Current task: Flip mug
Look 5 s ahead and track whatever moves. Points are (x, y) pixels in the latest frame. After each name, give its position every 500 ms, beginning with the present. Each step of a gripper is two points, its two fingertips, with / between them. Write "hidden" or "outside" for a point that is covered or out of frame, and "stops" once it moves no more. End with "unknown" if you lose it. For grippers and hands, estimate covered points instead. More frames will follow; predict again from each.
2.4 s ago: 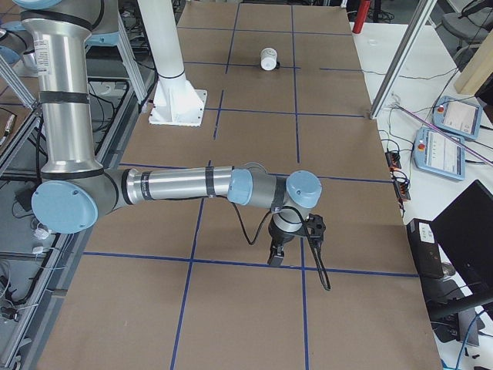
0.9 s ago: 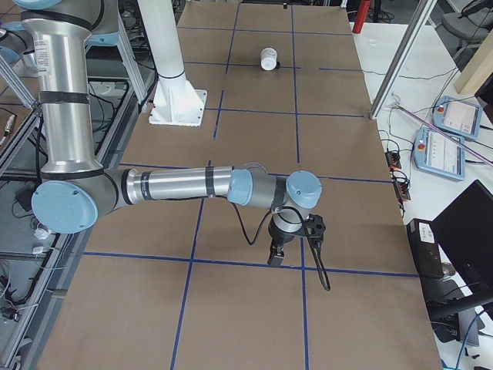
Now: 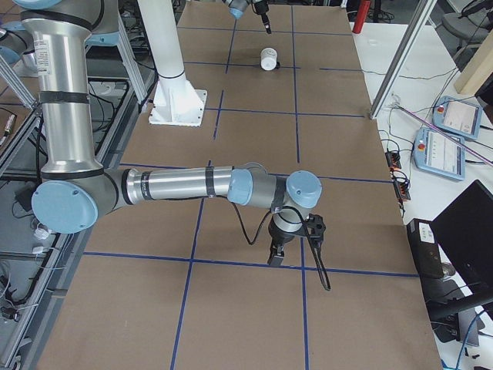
white mug: (269, 59) (269, 59) (269, 59) (269, 59) (270, 58) (272, 58) (273, 61) (273, 68) (273, 78) (269, 93) (266, 101)
right gripper: (269, 32)/(270, 34) (268, 39)/(268, 41) (267, 46)/(267, 49) (267, 51)/(267, 54) (268, 52)/(268, 54) (271, 53)/(271, 55) (273, 57)/(273, 58) (274, 67)/(274, 67) (274, 79)/(274, 78) (269, 97)/(269, 95) (267, 106)/(267, 103)

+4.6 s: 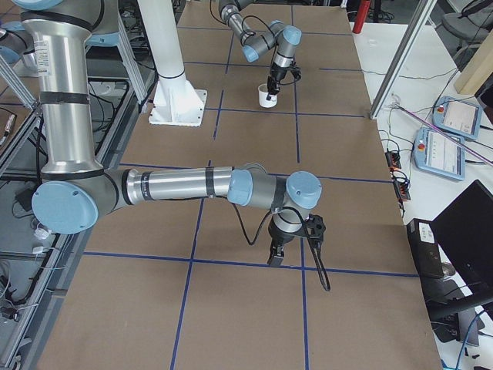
right gripper: (268, 100)/(268, 98) (267, 107)/(267, 104) (278, 96)/(278, 92) (287, 66)/(287, 64) (291, 36)/(291, 35) (292, 12)/(292, 11) outside outside outside outside outside

